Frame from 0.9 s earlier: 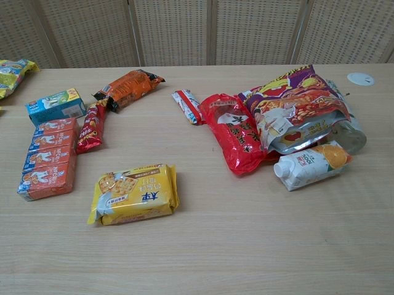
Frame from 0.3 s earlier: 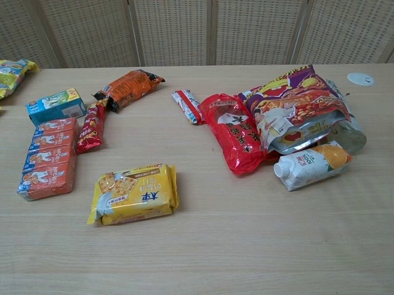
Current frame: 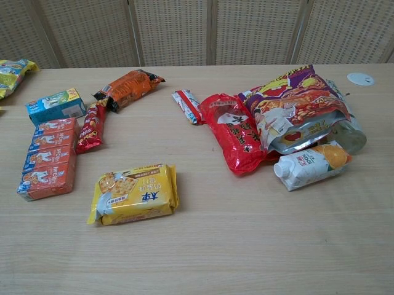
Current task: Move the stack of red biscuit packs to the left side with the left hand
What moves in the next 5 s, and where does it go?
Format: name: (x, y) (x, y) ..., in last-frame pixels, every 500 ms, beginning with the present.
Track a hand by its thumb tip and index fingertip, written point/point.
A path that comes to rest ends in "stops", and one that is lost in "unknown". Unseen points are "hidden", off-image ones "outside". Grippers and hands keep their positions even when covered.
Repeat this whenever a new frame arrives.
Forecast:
stack of red biscuit packs: (50, 159) (50, 159) (50, 159) (64, 153) (76, 147) (78, 146) (78, 146) (80, 144) (85, 141) (94, 130) (81, 48)
small dark red snack packet: (92, 126) (92, 126) (92, 126) (100, 124) (108, 121) (110, 120) (110, 120) (112, 118) (117, 116) stops
left robot hand: outside (0, 173)/(26, 120) (11, 181)/(66, 132) (45, 177)/(95, 131) (73, 170)/(118, 125) (52, 171)/(95, 120) (56, 174)/(93, 123) (71, 168)/(99, 125) (86, 162)/(108, 125) (89, 148)/(115, 110) (83, 72)/(97, 23)

